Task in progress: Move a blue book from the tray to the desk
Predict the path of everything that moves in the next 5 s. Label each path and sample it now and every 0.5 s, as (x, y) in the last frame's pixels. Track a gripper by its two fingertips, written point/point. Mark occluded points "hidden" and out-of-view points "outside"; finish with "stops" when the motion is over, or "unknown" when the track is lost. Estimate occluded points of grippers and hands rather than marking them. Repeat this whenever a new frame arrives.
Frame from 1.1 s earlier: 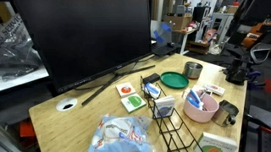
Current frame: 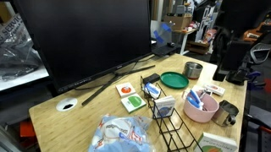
small blue and white book: (164, 107) (164, 107) (164, 107) (164, 107) (164, 107) (164, 107) (163, 107) (165, 106) (164, 91) (159, 80) (163, 100)
black robot gripper: (218, 79)/(213, 63) (200, 100)/(197, 81) (194, 103)/(191, 85) (185, 105)/(183, 88) (173, 109)/(172, 94) (166, 112)/(165, 100) (162, 108)/(162, 102) (163, 105)/(163, 101) (161, 90)/(162, 86) (155, 78)/(157, 74) outside

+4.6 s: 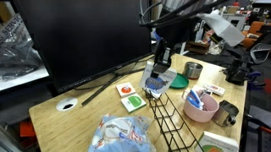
small blue and white book: (158, 79) (165, 106) (172, 133) (175, 150) (169, 150) (164, 149) (161, 147) (158, 148) stops
black robot gripper: (154, 76)/(156, 71) outside outside outside outside outside outside (156, 140)/(154, 117) (161, 101)/(162, 83) (173, 66)/(178, 55) (177, 63)/(191, 58)

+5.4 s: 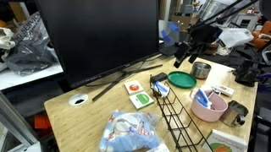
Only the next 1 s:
black robot gripper: (176, 67)/(191, 62) (178, 68)/(193, 64) (179, 70)/(195, 66)

